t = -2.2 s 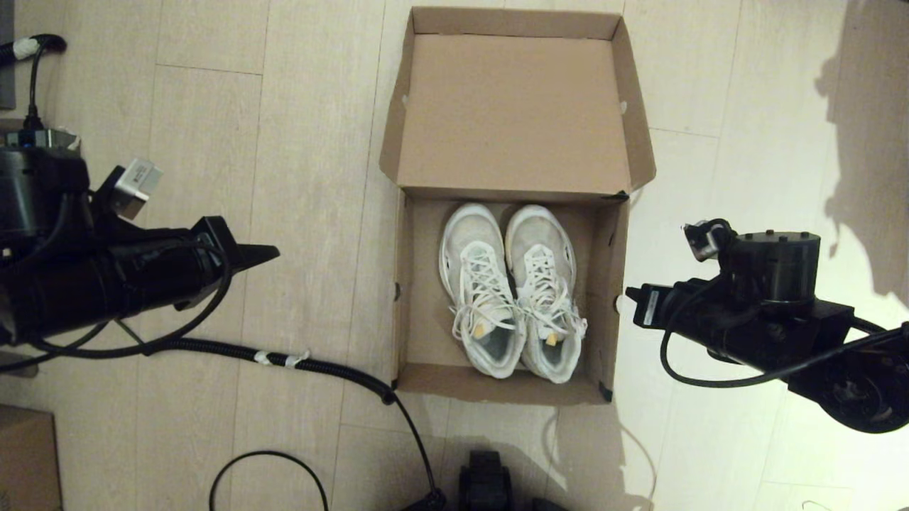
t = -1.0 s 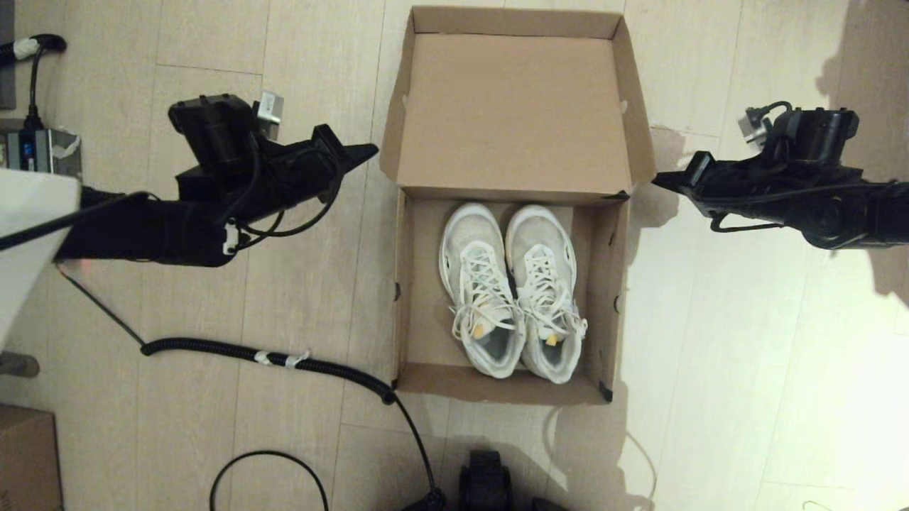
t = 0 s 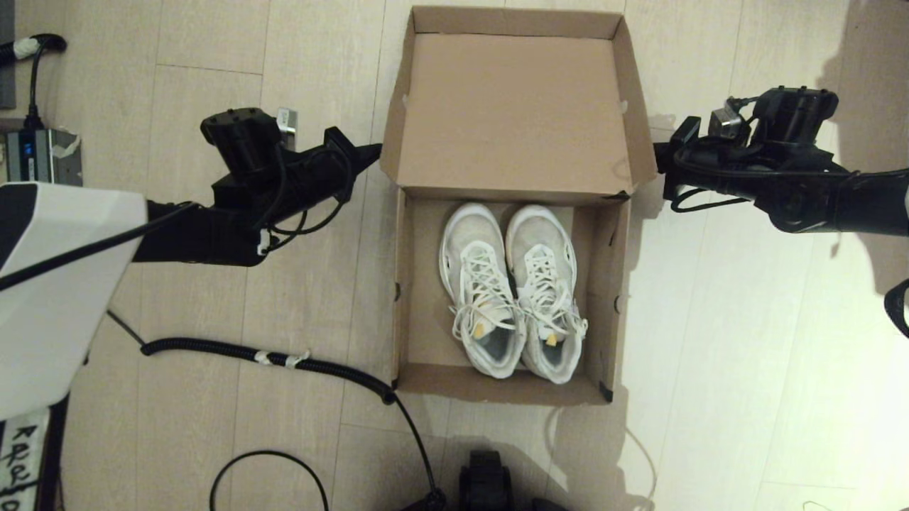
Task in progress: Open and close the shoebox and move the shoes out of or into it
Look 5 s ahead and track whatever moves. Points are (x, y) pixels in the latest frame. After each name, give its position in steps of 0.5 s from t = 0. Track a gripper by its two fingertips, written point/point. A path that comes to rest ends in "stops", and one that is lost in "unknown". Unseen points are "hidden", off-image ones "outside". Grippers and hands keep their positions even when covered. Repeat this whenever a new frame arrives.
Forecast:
brown cardboard shoebox with hinged lid: (513, 203) (511, 195) (510, 187) (523, 181) (533, 175) (539, 172) (545, 170) (551, 169) (560, 172) (567, 229) (551, 281)
robot's left gripper: (379, 156)/(380, 154) (392, 146)/(393, 144) (397, 135)/(397, 133) (397, 100)/(397, 98) (403, 79)/(403, 77) (403, 75)/(403, 72) (402, 54)/(402, 52) (411, 12)/(410, 9) outside outside (409, 122)/(408, 116)
robot's right gripper: (623, 149)/(623, 151) (621, 126)/(621, 128) (626, 124)/(625, 126) (627, 119)/(626, 121) (636, 97)/(634, 99) (654, 60)/(652, 63) (689, 7)/(687, 11) outside outside outside (883, 4)/(879, 12)

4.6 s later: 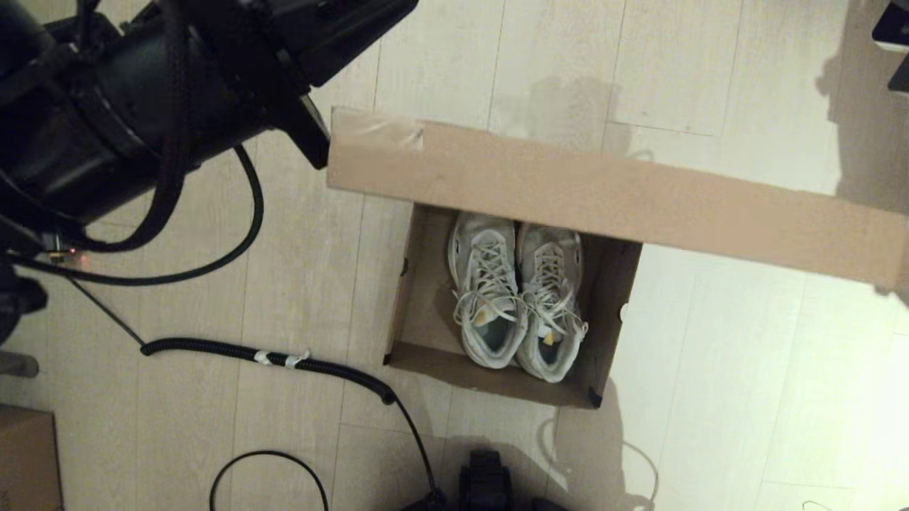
brown cardboard shoebox with hinged lid: (568, 247) (547, 290) (519, 291) stops
robot's left gripper: (415, 11)/(414, 4) (404, 149)/(403, 144) (378, 282)/(377, 280) (353, 365)/(355, 366) (304, 338)/(306, 339) (152, 335)/(155, 335) (62, 506)/(66, 506) outside outside outside outside
robot's right gripper: outside (880, 27)/(875, 35) (867, 186)/(862, 192) (792, 458)/(789, 458) (750, 445)/(751, 444) outside outside outside outside stops

